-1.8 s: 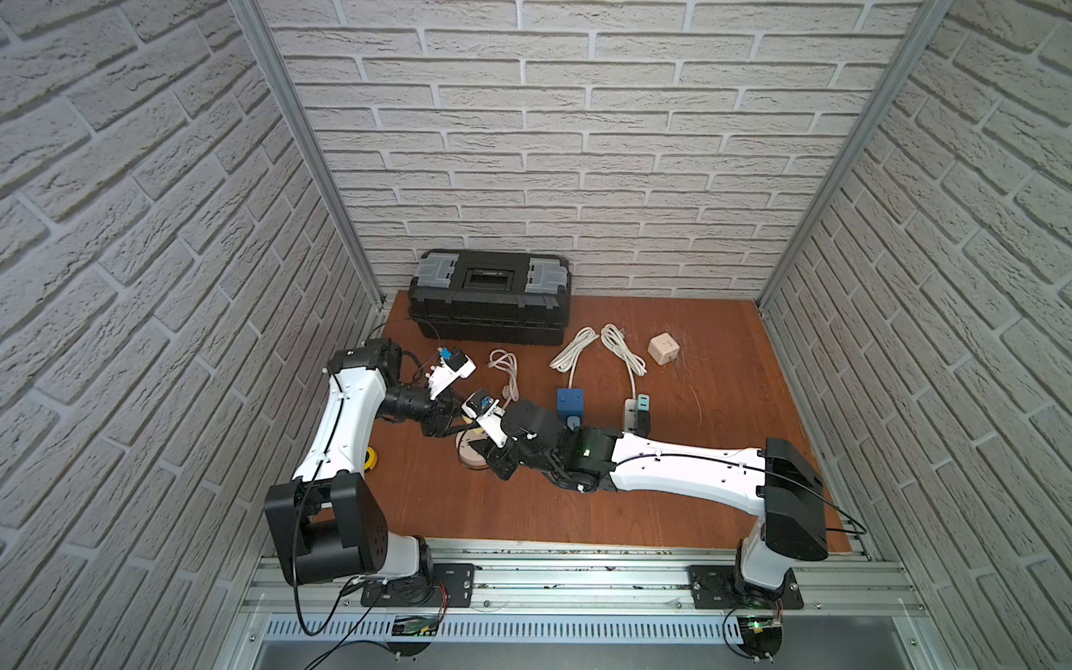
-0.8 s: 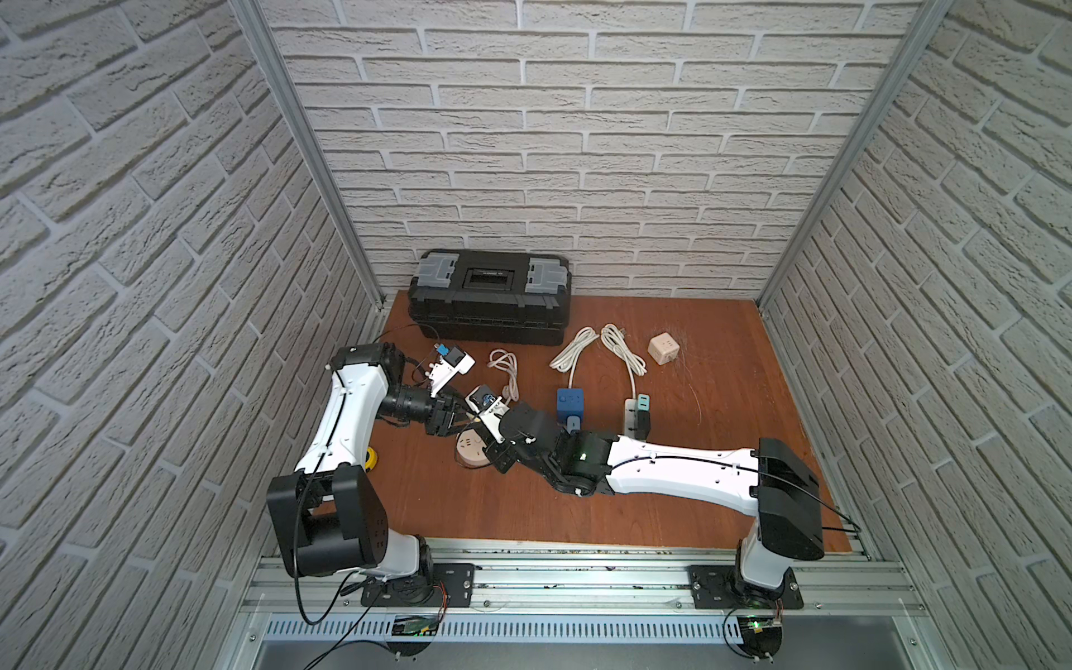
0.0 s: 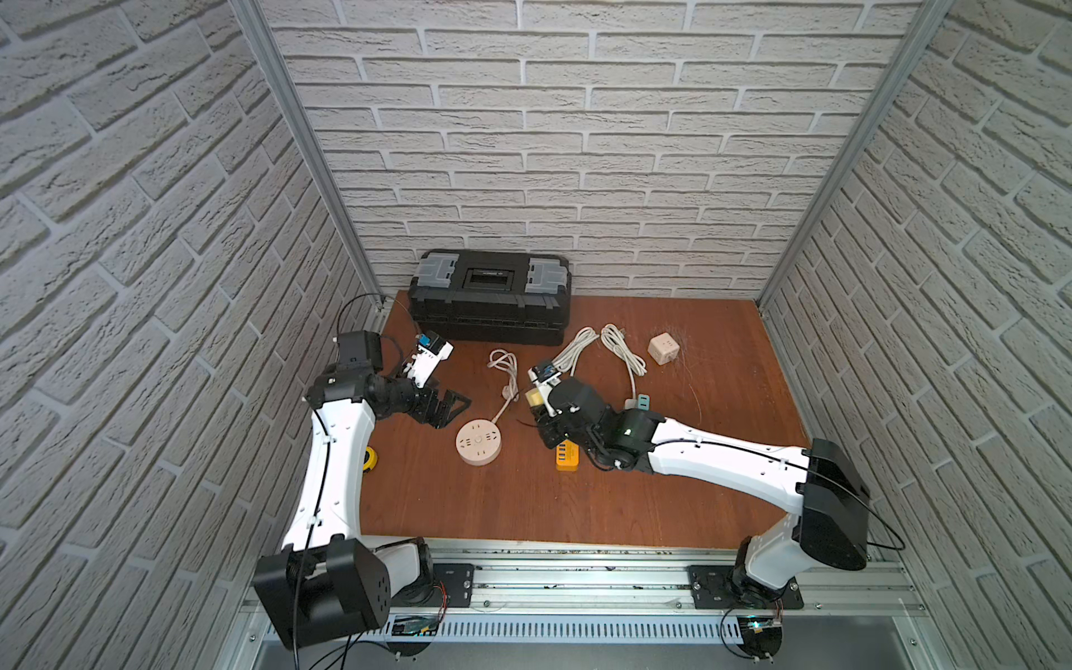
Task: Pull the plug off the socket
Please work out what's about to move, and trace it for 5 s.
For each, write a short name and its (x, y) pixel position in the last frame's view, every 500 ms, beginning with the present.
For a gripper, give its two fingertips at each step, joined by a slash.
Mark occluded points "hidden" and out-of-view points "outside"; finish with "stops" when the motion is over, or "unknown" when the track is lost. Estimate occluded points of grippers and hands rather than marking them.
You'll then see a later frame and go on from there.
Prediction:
small yellow plug: (534, 399) (665, 348) hidden hidden hidden hidden hidden (700, 358) stops
dark blue cube adapter: hidden (569, 404) (569, 404) (569, 404) (569, 404) (569, 404) (569, 404) (569, 404) (569, 404) (559, 407) (550, 414)
robot's left gripper: (440, 385)/(469, 402) (416, 393)/(452, 397) (426, 400)/(455, 403) (445, 415)/(471, 421) stops
robot's right gripper: (533, 408)/(543, 402) (650, 368)/(659, 370) (687, 380)/(694, 386) (687, 373)/(693, 379) (686, 350)/(694, 361) (684, 350)/(702, 371) (656, 348)/(680, 364) (568, 426)/(599, 423) (554, 454)/(584, 448) (558, 459)/(577, 455) (548, 475)/(567, 468)

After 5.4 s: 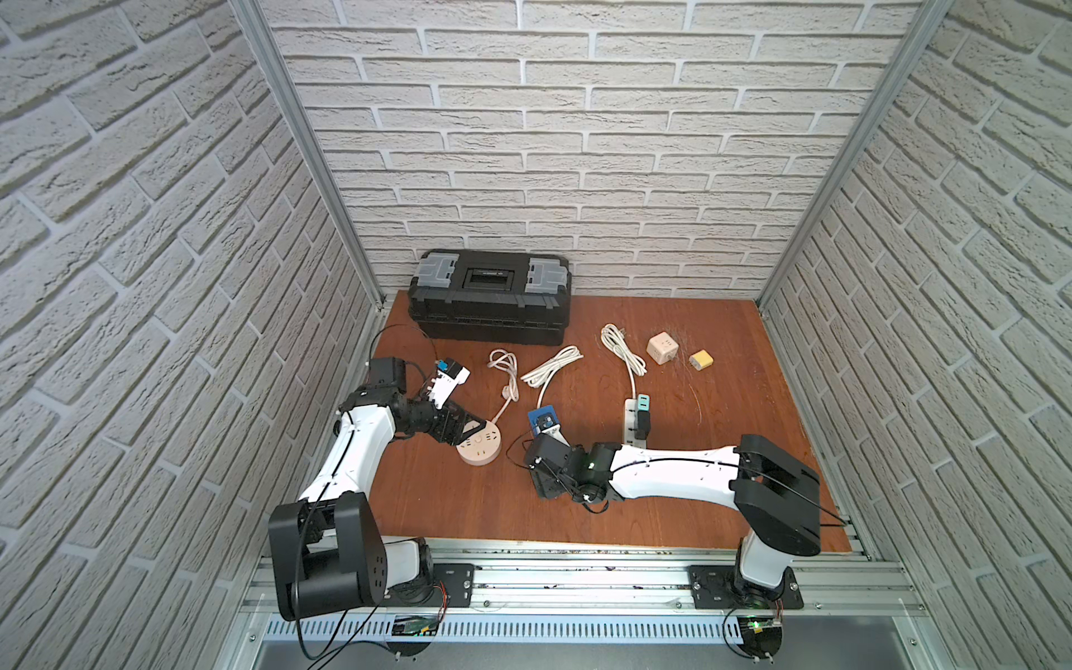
robot's left gripper: (464, 412)/(484, 423) (506, 403)/(506, 403) (541, 416)/(541, 416) stops
robot's right gripper: (536, 474)/(565, 461) (554, 444)/(583, 436) (574, 447)/(602, 442) (573, 452)/(598, 445) (553, 450)/(575, 440) (546, 452)/(564, 443) stops

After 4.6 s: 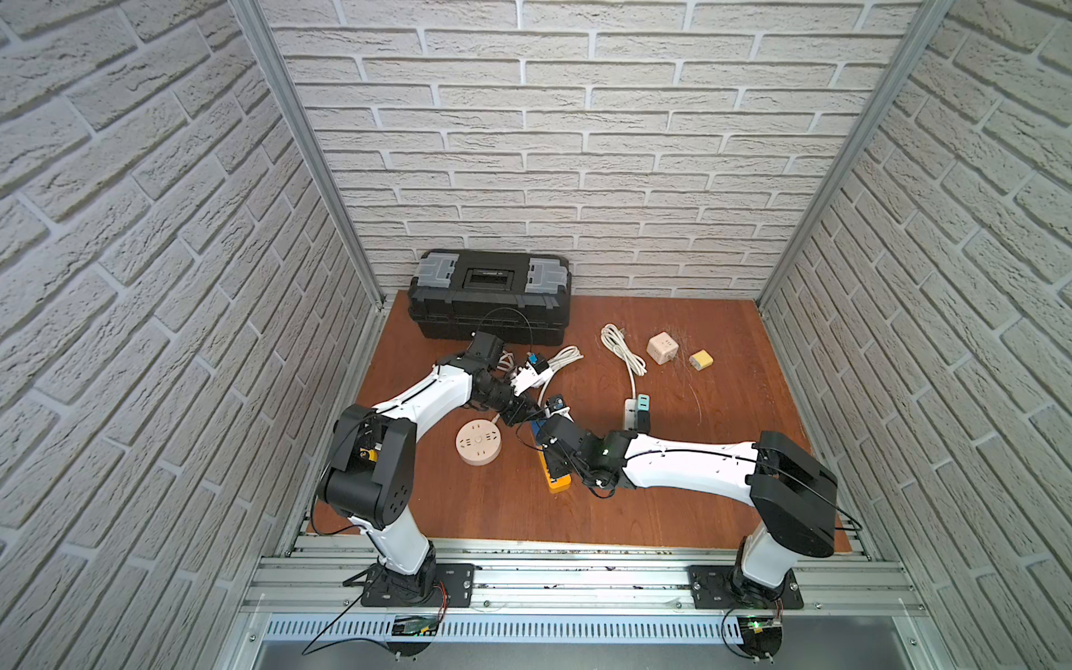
robot's right gripper: (550, 448)/(559, 445) (548, 451)/(558, 446) (551, 450)/(561, 446) (551, 451)/(560, 446) (551, 452)/(560, 447) (554, 449)/(563, 445) (553, 443)/(563, 439) (649, 398)/(659, 400) (713, 397)/(718, 405) (719, 387)/(723, 396) (723, 374)/(725, 382)

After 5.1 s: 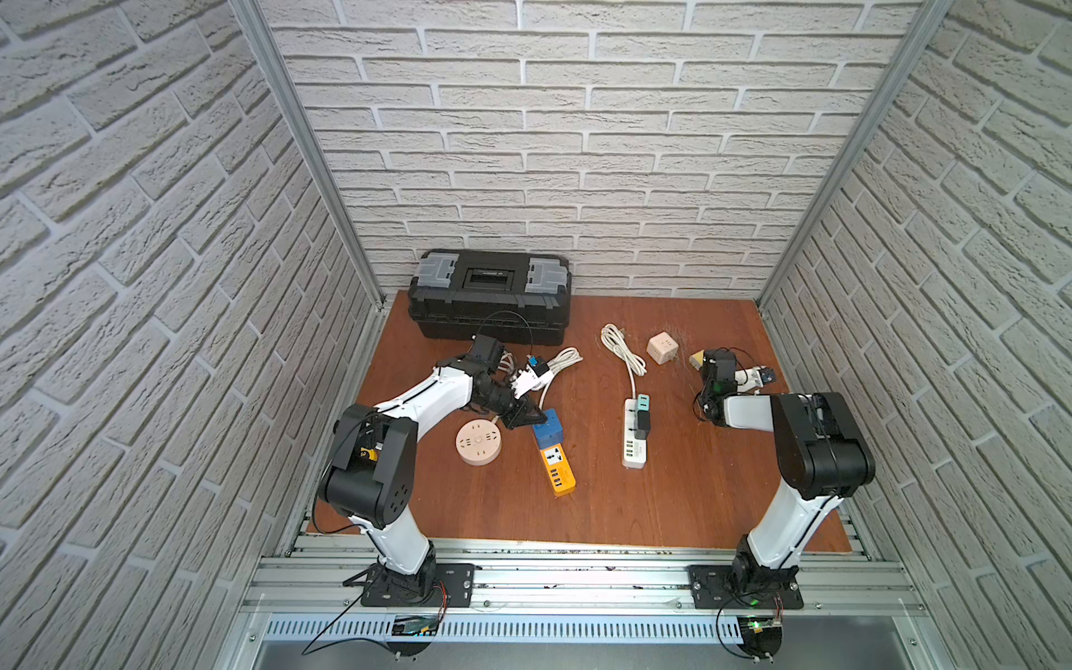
robot's left gripper: (544, 423)/(544, 423) (544, 423)/(544, 423) (543, 423)/(544, 423) (535, 417)/(546, 433) (509, 396)/(531, 423) (497, 415)/(516, 436) (518, 421)/(536, 447) (527, 412)/(544, 438) (537, 419)/(549, 448) (539, 421)/(547, 441) (538, 420)/(547, 439)
robot's right gripper: (722, 370)/(724, 378) (725, 362)/(728, 375) (717, 358)/(727, 387) (679, 367)/(697, 388) (606, 422)/(620, 423) (567, 456)/(567, 456) (566, 471)/(566, 471) stops

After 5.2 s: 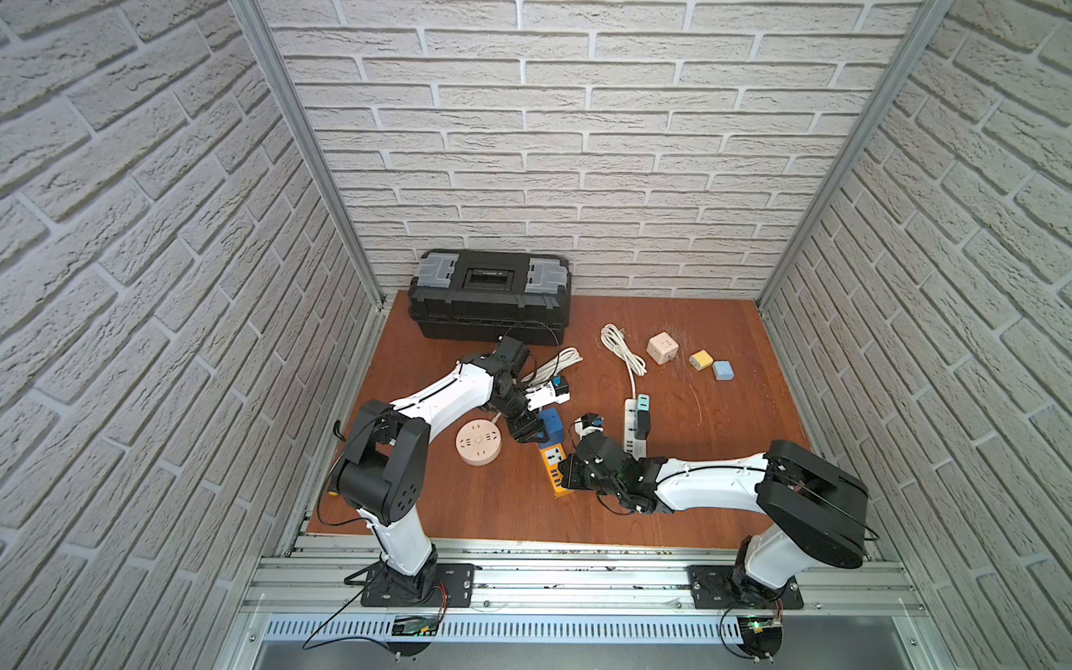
dark blue cube adapter: (548, 425) (548, 426) (546, 425) (545, 425) (543, 424) (543, 424) (542, 422) (541, 419) (535, 415) (531, 412) (543, 420)
robot's left gripper: (538, 420)/(547, 439) (536, 420)/(546, 441) (536, 418)/(545, 436) (534, 419)/(544, 441) (531, 418)/(541, 436) (530, 418)/(540, 438) (528, 417)/(538, 437) (530, 411)/(540, 428) (522, 409)/(535, 426) (514, 406)/(528, 420) (528, 417)/(538, 427)
robot's right gripper: (559, 468)/(559, 468) (559, 467)/(559, 467) (558, 465)/(558, 465) (558, 465)/(558, 465) (558, 465)/(558, 465) (558, 464)/(558, 464) (557, 465)/(557, 465) (557, 465)/(557, 465) (545, 461)/(551, 460) (548, 450)/(573, 438) (546, 453)/(575, 426)

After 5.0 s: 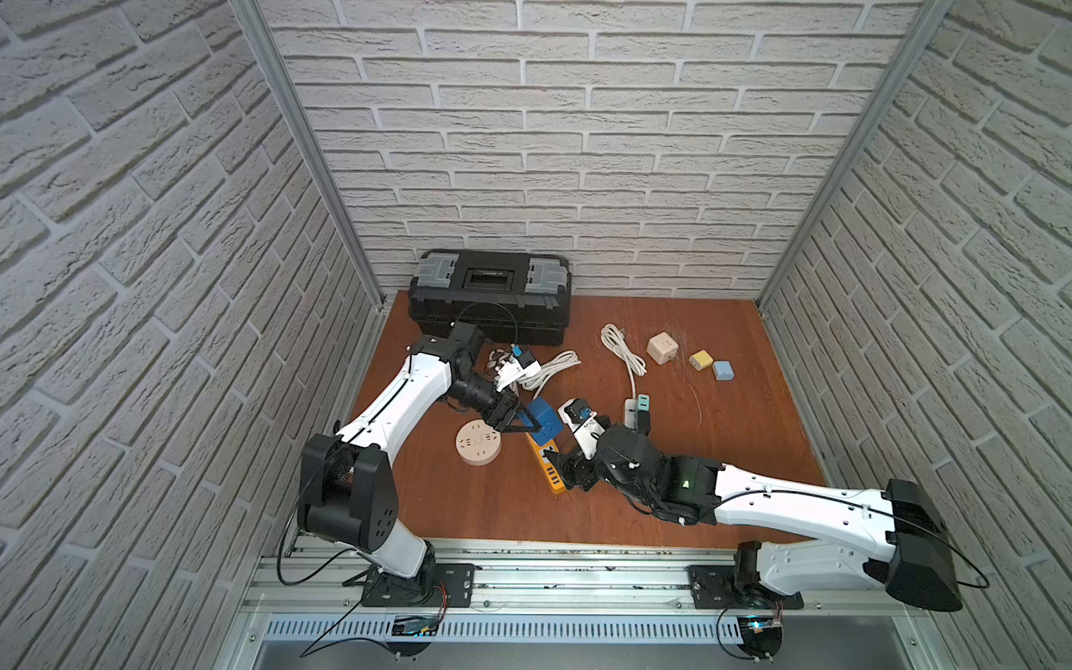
dark blue cube adapter: (543, 420) (542, 424) (538, 425) (562, 419) (601, 409) hidden hidden hidden hidden hidden hidden
robot's left gripper: (528, 417)/(538, 427) (531, 422)/(539, 431) (532, 425)/(539, 433) (527, 421)/(540, 435) (481, 381)/(508, 399) (467, 419)/(495, 432) (469, 426)/(496, 438) (472, 427)/(499, 440) stops
robot's right gripper: (546, 453)/(575, 426) (534, 446)/(568, 414) (529, 442)/(556, 416) (534, 439)/(555, 419) (594, 418)/(618, 407) (694, 385)/(720, 391) (722, 382)/(745, 392) (742, 382)/(764, 395) (736, 378)/(767, 395) (734, 373)/(767, 391) (660, 415)/(692, 422)

